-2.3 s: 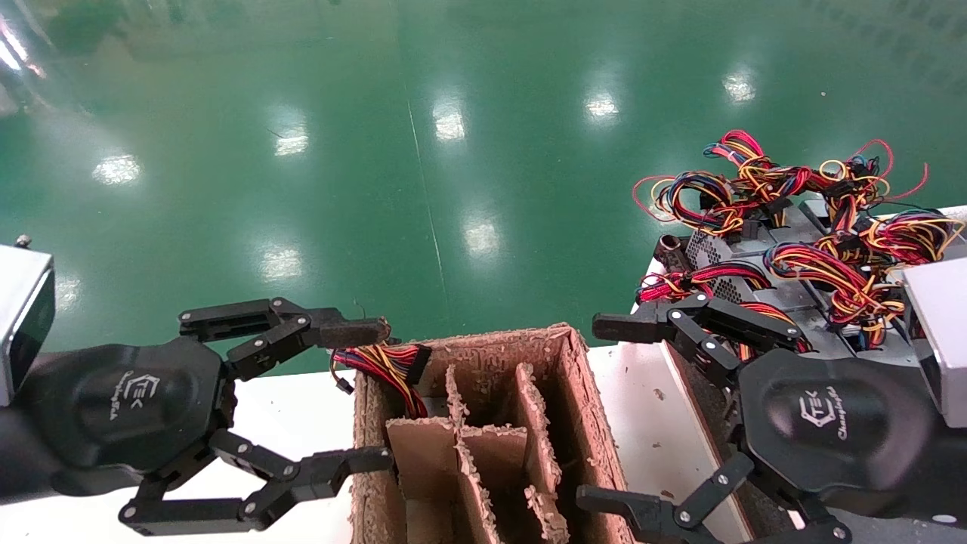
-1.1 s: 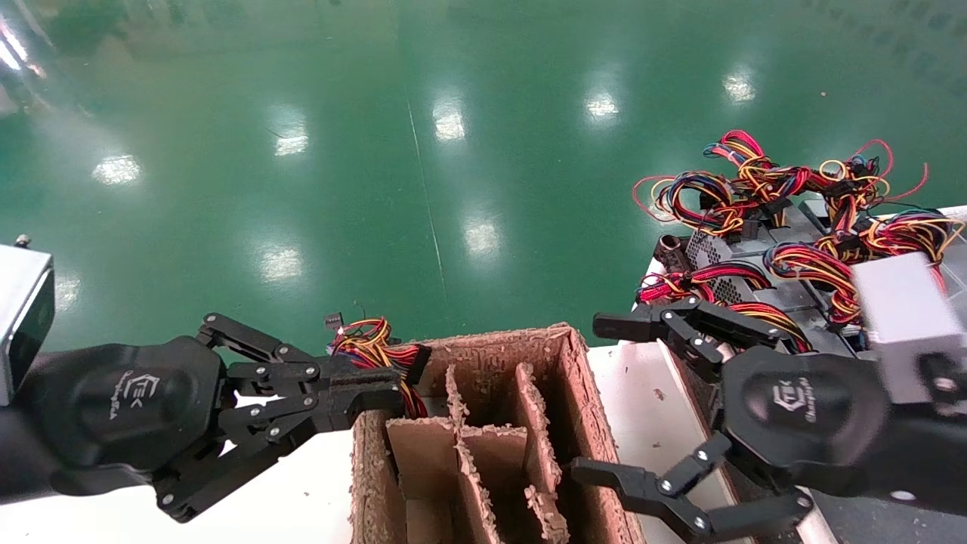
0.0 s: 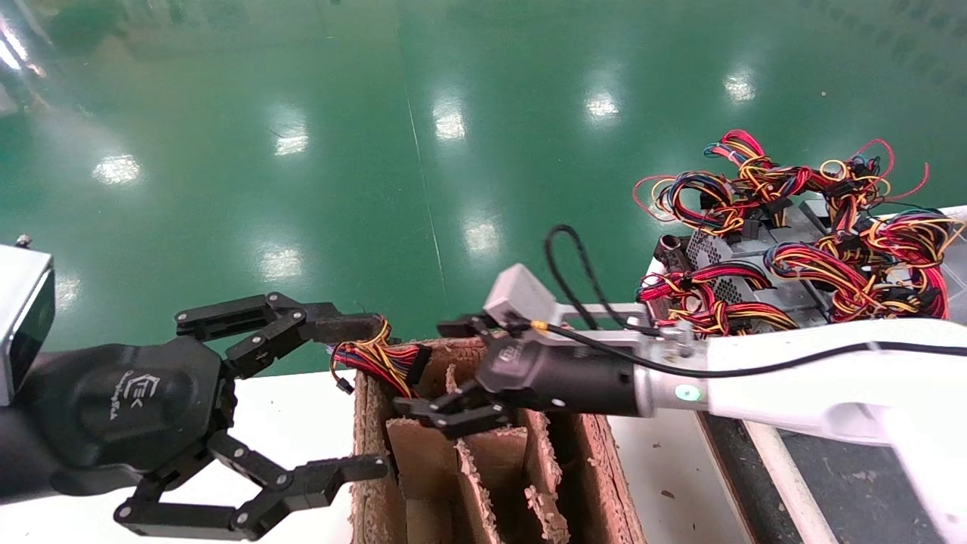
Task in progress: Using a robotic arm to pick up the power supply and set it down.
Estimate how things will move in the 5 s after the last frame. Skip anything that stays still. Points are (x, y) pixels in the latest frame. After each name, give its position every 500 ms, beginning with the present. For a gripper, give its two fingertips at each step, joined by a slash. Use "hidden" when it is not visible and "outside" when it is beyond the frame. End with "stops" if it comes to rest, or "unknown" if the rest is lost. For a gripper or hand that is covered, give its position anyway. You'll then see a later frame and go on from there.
grey power supply with coloured cables: (405, 402) (405, 402) (404, 401) (405, 390) (422, 353) (439, 317) (519, 292) (696, 285) (772, 326) (823, 378) (849, 404)
cardboard box with dividers: (486, 444) (487, 444) (487, 444) (481, 444) (474, 440) (468, 436) stops
robot's left gripper: (388, 451)/(387, 338) (373, 477)/(374, 322) stops
robot's right gripper: (402, 410)/(434, 348) (354, 398)/(388, 344) (343, 379)/(368, 347) (349, 367)/(359, 354) (360, 334)/(367, 326) (400, 265)/(407, 257) (528, 158)/(535, 150) (727, 149)/(731, 138) (851, 206)/(853, 194) (938, 268)/(938, 258) outside

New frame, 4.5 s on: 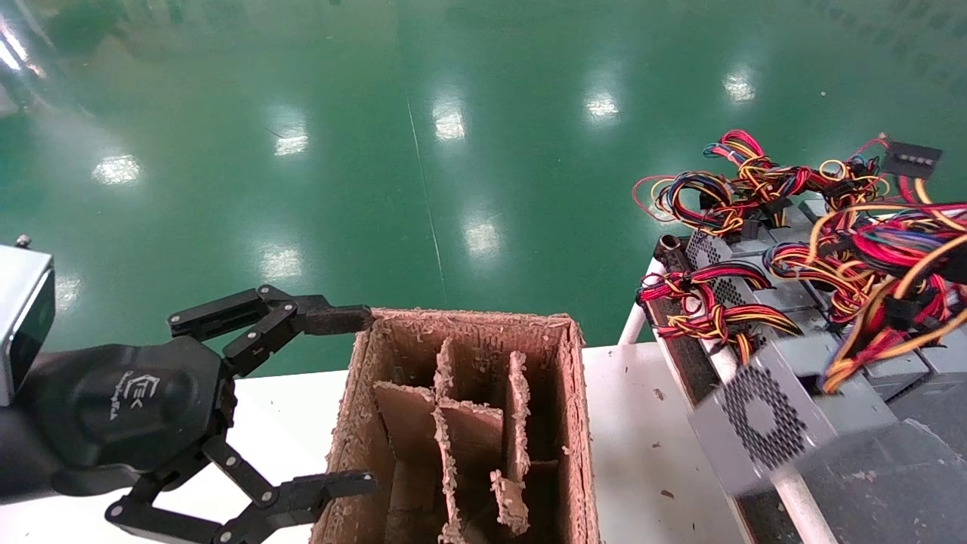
grey power supply with coloured cables: (823, 378) (849, 404) (872, 423) (885, 428) (877, 428) (856, 425) (833, 426) (823, 429) stops
robot's right gripper: (938, 268)/(938, 258) outside outside outside outside (946, 318)/(948, 312) (918, 306)/(923, 294) (849, 318)/(860, 280) (766, 365)/(778, 292) (688, 415)/(698, 314) (610, 471)/(619, 346)

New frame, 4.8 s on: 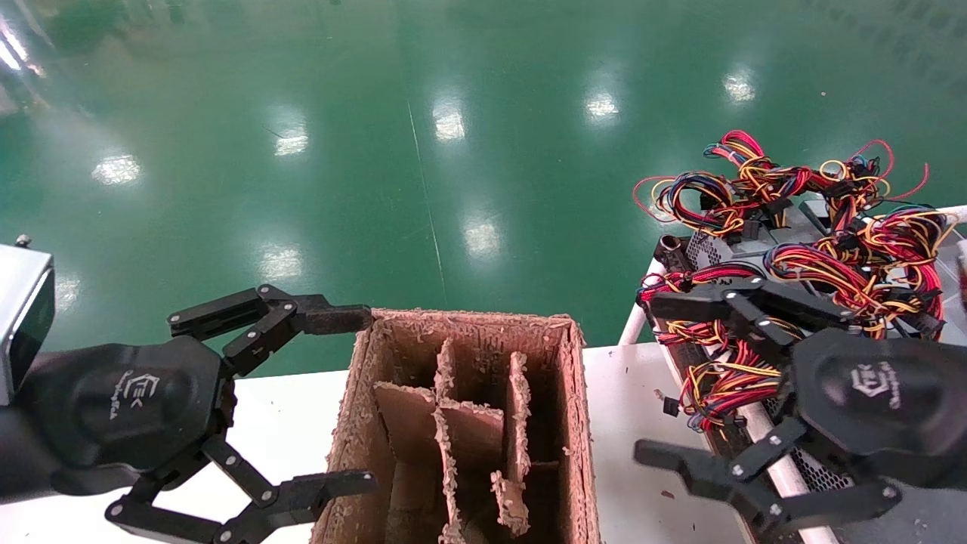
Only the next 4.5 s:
robot's right gripper: (641, 447)/(649, 333) (580, 497)/(589, 361) stops

